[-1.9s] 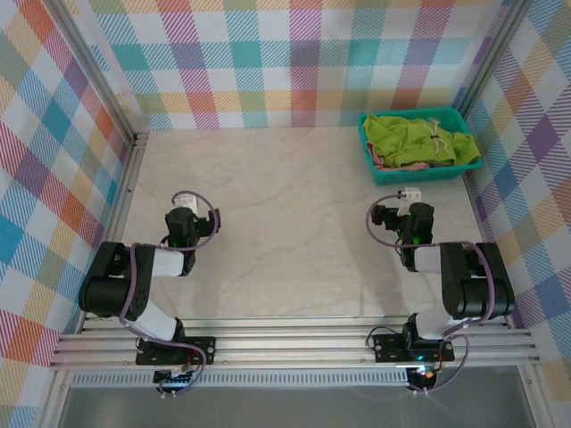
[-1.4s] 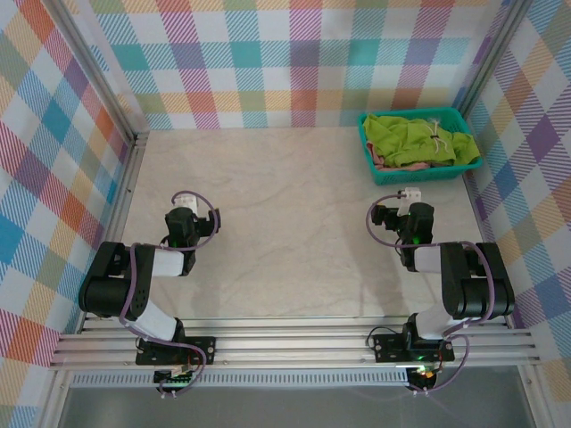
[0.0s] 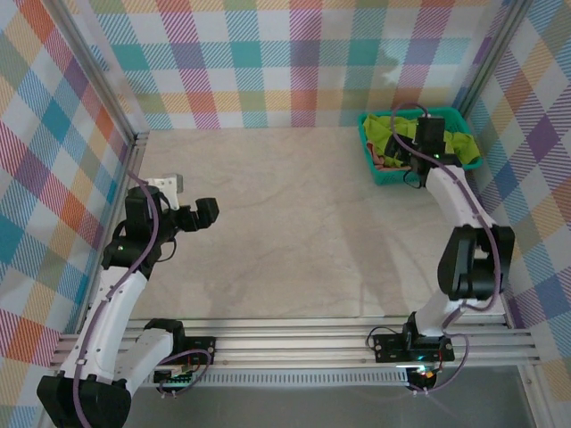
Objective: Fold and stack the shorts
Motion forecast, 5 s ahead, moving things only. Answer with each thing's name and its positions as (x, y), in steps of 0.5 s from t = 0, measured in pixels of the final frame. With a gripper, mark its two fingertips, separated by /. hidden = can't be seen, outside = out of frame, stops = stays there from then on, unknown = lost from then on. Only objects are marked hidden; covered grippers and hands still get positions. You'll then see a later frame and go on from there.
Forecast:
lime green shorts: (417, 141) (417, 141) (414, 139) (414, 139) (414, 139) (411, 139) (407, 136) (403, 133) (400, 130) (314, 125) (251, 168)
pink shorts: (410, 152) (410, 152) (409, 150) (409, 150) (409, 150) (405, 150) (402, 150) (399, 151) (396, 152) (383, 161) (375, 167)
teal plastic basket: (418, 146) (418, 146) (416, 143) (416, 143) (416, 143) (414, 143) (411, 144) (409, 145) (408, 147) (395, 157) (387, 162)
robot's left gripper: (181, 205)/(212, 202) (176, 211)/(208, 207) (174, 214)/(205, 209) (173, 215)/(204, 210) (173, 215)/(205, 210) (173, 215)/(205, 210) (172, 215)/(204, 210) (172, 215)/(204, 210) (172, 215)/(203, 209) (176, 214)/(204, 206) (167, 208)/(195, 199)
robot's right gripper: (396, 145)/(424, 155) (433, 148)/(448, 166) (432, 145)/(440, 163) (428, 144)/(435, 161) (426, 138)/(431, 152) (414, 139)/(418, 154) (410, 141)/(412, 147) (410, 140)/(410, 141) (403, 114)/(403, 115) (324, 25)/(324, 25) (285, 128)/(291, 127)

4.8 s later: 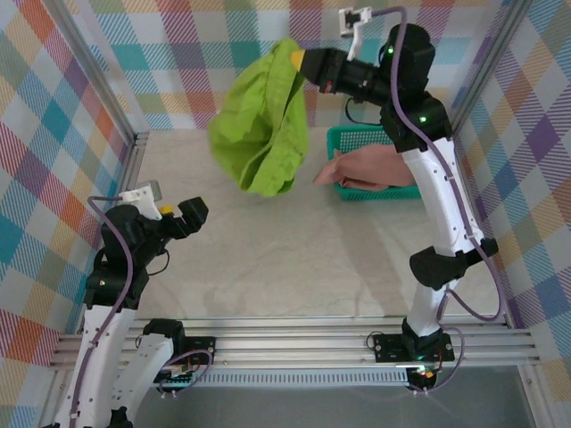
lime green shorts: (263, 122) (233, 236) (233, 236) (233, 236) (233, 236) (233, 236) (233, 236) (233, 236) (232, 236) (229, 234) (254, 209)
pink shorts: (375, 167) (375, 167) (377, 166) (385, 166) (405, 162) (414, 158) stops
teal plastic basket: (387, 162) (387, 162) (387, 162) (387, 162) (403, 159) (412, 158) stops
robot's left gripper: (173, 207)/(201, 198) (166, 212)/(192, 201) (175, 224)/(200, 211) (179, 230)/(203, 216) (180, 231)/(204, 217) (170, 243)/(195, 222) (165, 254)/(190, 230) (171, 266)/(194, 242) (176, 272)/(198, 248) (179, 275)/(200, 251) (182, 276)/(202, 252)
robot's right gripper: (294, 57)/(295, 57) (299, 186)/(324, 183) (335, 172)/(351, 174) (366, 164)/(376, 167) (388, 161)/(399, 164) (365, 136)/(389, 139) (298, 205)/(323, 204) (317, 229)/(332, 241) (309, 225)/(316, 239) (309, 222)/(309, 222) (317, 145)/(317, 145)

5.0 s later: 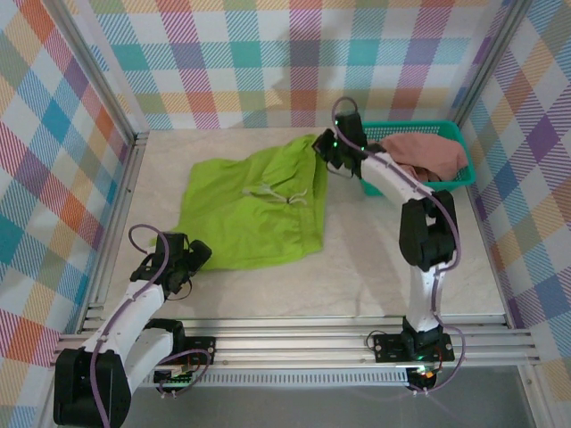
lime green shorts: (254, 209) (270, 188) (270, 188) (270, 188) (271, 187) (273, 185) (261, 187) (261, 188) (261, 188) (259, 189) (254, 187)
robot's left gripper: (182, 276)/(202, 252) (175, 244)/(196, 220) (189, 252)/(209, 233) (196, 250)/(213, 237) (202, 242)/(210, 236) (202, 223)/(202, 223) (179, 210)/(179, 210) (181, 218)/(181, 218) stops
robot's right gripper: (317, 146)/(317, 147) (317, 147)/(332, 156) (325, 203)/(341, 209) (336, 209)/(352, 213) (339, 218)/(356, 222) (341, 221)/(358, 224) (334, 206)/(352, 208) (322, 200)/(337, 202) (323, 210)/(335, 212) (320, 213)/(328, 214) (322, 211)/(322, 211)

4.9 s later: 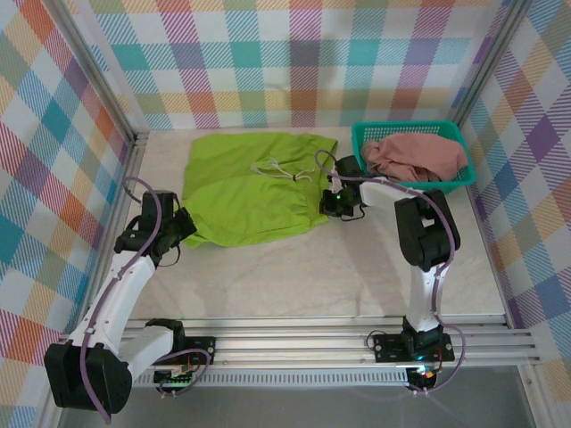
lime green shorts: (255, 189) (248, 179) (249, 184) (252, 193) (237, 144) (232, 172) (231, 194) (235, 214) (237, 218) (241, 207) (245, 208)
robot's left gripper: (183, 223)/(183, 223) (147, 169)/(147, 169) (98, 132)/(99, 132) (129, 137)/(129, 137) (117, 72)/(117, 71) (90, 126)/(91, 126) (125, 215)/(125, 215) (125, 201)/(125, 201) (144, 163)/(144, 163) (153, 148)/(153, 148) (171, 147)/(171, 147)
robot's right gripper: (321, 212)/(321, 212) (334, 161)/(335, 161) (355, 122)/(355, 122) (330, 134)/(331, 134) (307, 71)/(308, 71) (329, 109)/(330, 109) (322, 213)/(322, 213) (336, 231)/(336, 231) (338, 208)/(339, 208) (340, 183)/(340, 184) (340, 180)/(344, 182)

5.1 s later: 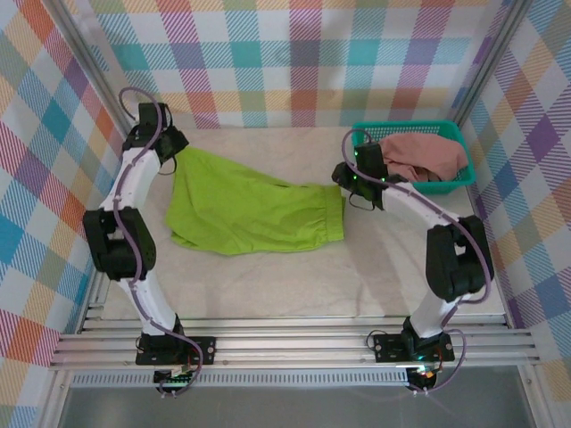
lime green shorts: (246, 208) (252, 212) (252, 212) (255, 212) (255, 215) (255, 215) (257, 219) (259, 225) (262, 231) stops
robot's left gripper: (171, 145)/(177, 141) (169, 140)/(192, 120) (191, 217)/(210, 196) (183, 243)/(204, 222) (172, 241)/(194, 218) (188, 221)/(206, 199) (190, 242)/(208, 220) (178, 262)/(198, 239) (176, 234)/(196, 212) (189, 260)/(209, 239) (190, 259)/(210, 238)
robot's right gripper: (338, 173)/(347, 178) (303, 155)/(322, 165) (296, 181)/(314, 192) (302, 179)/(320, 190) (302, 178)/(321, 190) (308, 186)/(327, 198) (313, 204)/(332, 217) (318, 221)/(336, 235) (334, 217)/(358, 229) (344, 236)/(365, 248) (336, 240)/(356, 251)

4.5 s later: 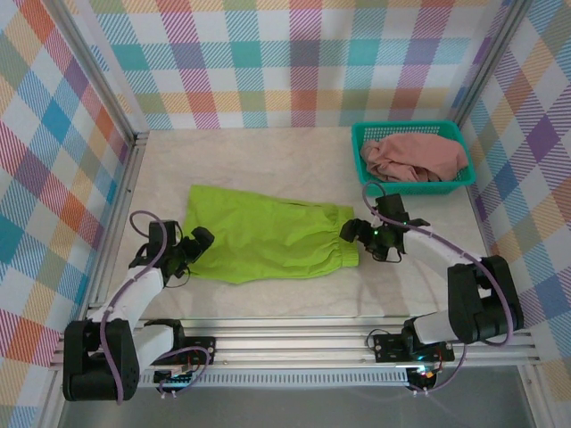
lime green shorts: (264, 236) (262, 234) (259, 232) (263, 233) (288, 235) (337, 239) (334, 241) (305, 246) (299, 250) stops
robot's left gripper: (189, 260)/(209, 239) (190, 259)/(210, 238) (190, 258)/(210, 237) (184, 253)/(205, 233) (178, 246)/(200, 226) (178, 247)/(199, 226) (179, 251)/(201, 230) (181, 253)/(202, 232) (185, 248)/(204, 226) (224, 242)/(240, 223) (259, 244)/(277, 231)
robot's right gripper: (343, 236)/(365, 248) (336, 241)/(355, 251) (334, 240)/(345, 245) (339, 236)/(341, 236) (373, 219)/(375, 219) (411, 196)/(413, 195) (373, 199)/(374, 198) (315, 212)/(316, 211) (253, 249)/(281, 245) (301, 217)/(324, 228) (322, 221)/(344, 235)

